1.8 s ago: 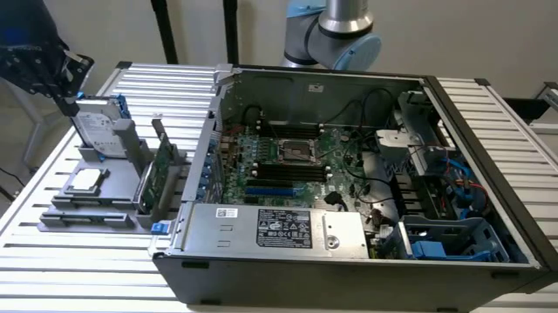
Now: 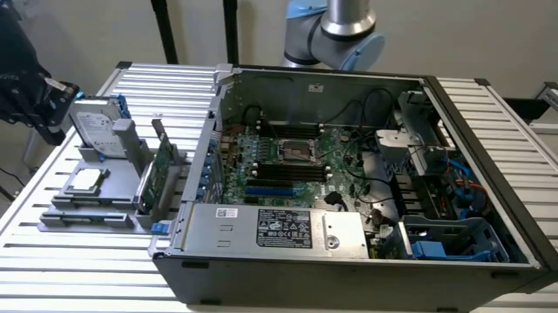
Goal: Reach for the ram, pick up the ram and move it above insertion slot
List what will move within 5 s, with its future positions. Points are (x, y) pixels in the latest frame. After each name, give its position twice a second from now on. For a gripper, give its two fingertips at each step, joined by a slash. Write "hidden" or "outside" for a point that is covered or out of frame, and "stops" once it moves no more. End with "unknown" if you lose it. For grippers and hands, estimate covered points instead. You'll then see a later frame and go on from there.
gripper: (63, 142)/(63, 142) (66, 152)/(66, 152) (67, 155)/(67, 155) (67, 156)/(66, 156) (67, 157)/(66, 157) stops

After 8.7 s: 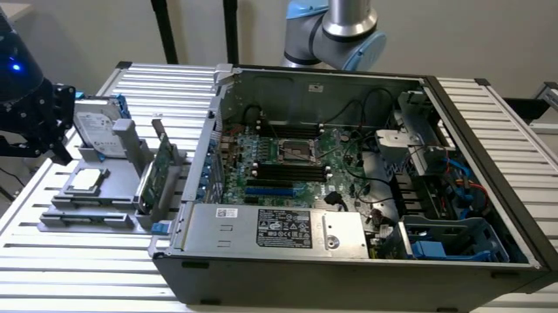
gripper: (70, 163)/(70, 163) (70, 163)/(70, 163) (71, 162)/(70, 163) (70, 162)/(70, 162) (70, 162)/(70, 162) (70, 161)/(69, 162) (72, 156)/(67, 168) (72, 157)/(66, 173) (68, 161)/(61, 177) (68, 165)/(62, 181) (71, 170)/(64, 185)

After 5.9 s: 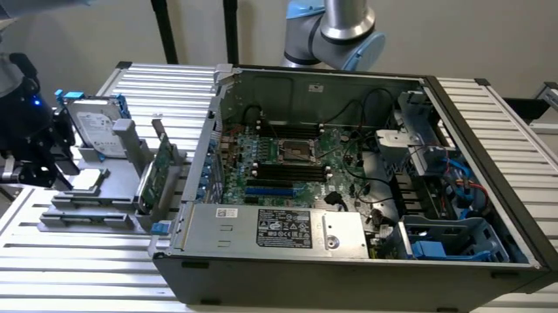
gripper: (75, 177)/(69, 192) (77, 181)/(71, 196) (79, 185)/(73, 200) (81, 190)/(75, 205) (82, 195)/(76, 210) (83, 200)/(78, 215) (85, 204)/(79, 220) (87, 208)/(81, 223) (89, 211)/(84, 226) stops

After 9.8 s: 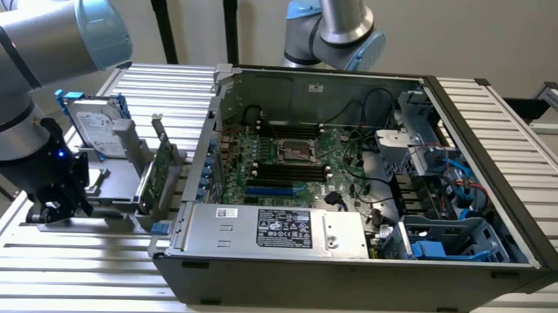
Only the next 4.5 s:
green RAM stick: (81, 214) (76, 206) (72, 198) (67, 190) (67, 181) (72, 172) (78, 162) (87, 152) (98, 142) (110, 133)
gripper: (86, 216)/(85, 217) (81, 209)/(80, 210) (76, 200)/(75, 202) (73, 192)/(72, 193) (73, 182)/(72, 184) (81, 172)/(80, 174) (92, 161)/(92, 163) (106, 150)/(105, 152) (121, 140)/(120, 142) (137, 131)/(136, 133)

